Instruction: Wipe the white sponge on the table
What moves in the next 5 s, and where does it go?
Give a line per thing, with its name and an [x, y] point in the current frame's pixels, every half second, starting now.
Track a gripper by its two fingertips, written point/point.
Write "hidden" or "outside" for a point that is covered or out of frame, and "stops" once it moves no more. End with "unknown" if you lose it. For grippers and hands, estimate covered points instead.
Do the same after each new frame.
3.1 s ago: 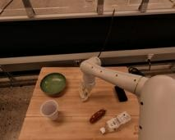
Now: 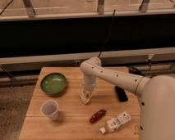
white sponge: [84, 97] [85, 96] [89, 95] [92, 92] [93, 89] [86, 87] [79, 89] [81, 95] [88, 97] [93, 95] [93, 91]
robot's right gripper: [87, 98]/[86, 98] [88, 97]/[87, 97] [92, 96]/[91, 96] [97, 93]/[96, 93] [96, 89]/[95, 89] [89, 88]/[88, 88] [83, 91]/[82, 91] [84, 97]/[83, 97] [92, 98]/[91, 98] [98, 96]/[97, 96] [101, 92]/[100, 92]

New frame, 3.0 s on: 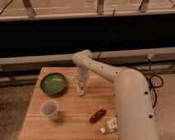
white sponge: [79, 89] [81, 95] [88, 97] [93, 95] [93, 91] [92, 87] [87, 87] [80, 91] [80, 97] [87, 98] [92, 96]
robot's right gripper: [83, 91]/[82, 91] [84, 97]/[83, 97] [92, 98]/[91, 98] [98, 96]/[97, 96] [101, 92]/[100, 92] [96, 89]/[95, 89] [90, 89]/[89, 89] [83, 92]/[82, 92] [84, 98]/[83, 98] [91, 100]/[90, 100] [96, 98]/[95, 98]

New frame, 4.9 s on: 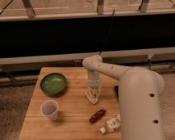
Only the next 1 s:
white sponge: [92, 97] [93, 93] [89, 91]
robot's right gripper: [96, 98]/[94, 98] [96, 94]/[95, 94] [92, 92]/[91, 92]

